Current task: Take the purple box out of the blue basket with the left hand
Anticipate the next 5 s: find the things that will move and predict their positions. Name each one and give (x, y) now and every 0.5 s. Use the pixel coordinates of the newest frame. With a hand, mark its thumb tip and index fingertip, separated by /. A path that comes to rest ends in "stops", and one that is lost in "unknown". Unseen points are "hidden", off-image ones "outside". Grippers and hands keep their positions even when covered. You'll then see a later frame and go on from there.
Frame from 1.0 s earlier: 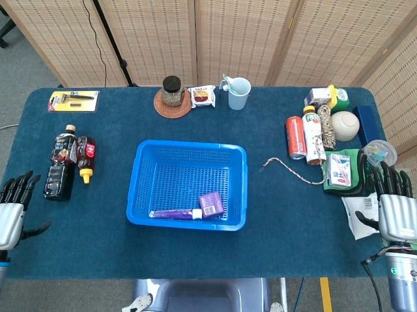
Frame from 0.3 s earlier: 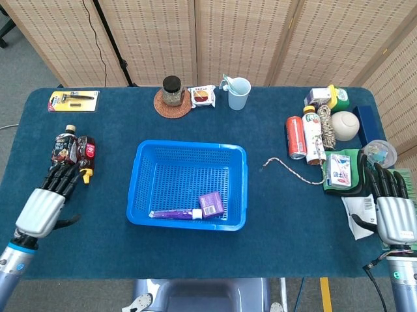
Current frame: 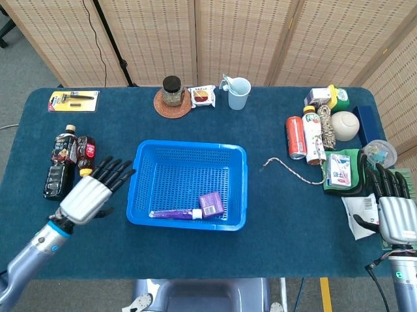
purple box: (211, 204) (211, 204) (211, 204) (211, 204) (214, 206) (213, 205) (210, 198) (205, 182) (154, 150) (115, 149) (121, 160)
left robot hand: (113, 209)/(135, 170) (172, 211)/(196, 181) (199, 212)/(223, 186) (206, 215)/(229, 192) (209, 217)/(232, 197) (208, 214)/(226, 196) (204, 206)/(223, 187) (197, 190)/(215, 169) (138, 162)/(159, 136) (103, 162)/(119, 135) (111, 171)/(126, 146)
right robot hand: (354, 215)/(369, 168) (360, 212)/(376, 166) (363, 210)/(379, 164) (363, 209)/(380, 164) (362, 209)/(378, 164) (361, 210)/(377, 165) (359, 211)/(375, 165) (358, 211)/(373, 166) (355, 213)/(369, 166) (350, 214)/(364, 169) (349, 215)/(362, 170)

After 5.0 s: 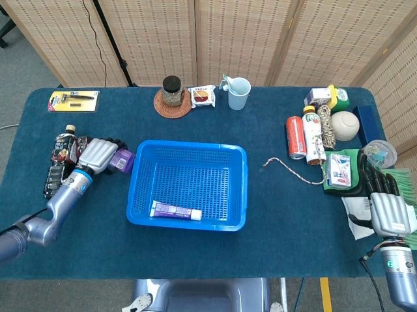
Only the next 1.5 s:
left robot hand: (111, 172)/(126, 147) (112, 180)/(127, 140) (89, 185)/(91, 139) (54, 211)/(40, 163)

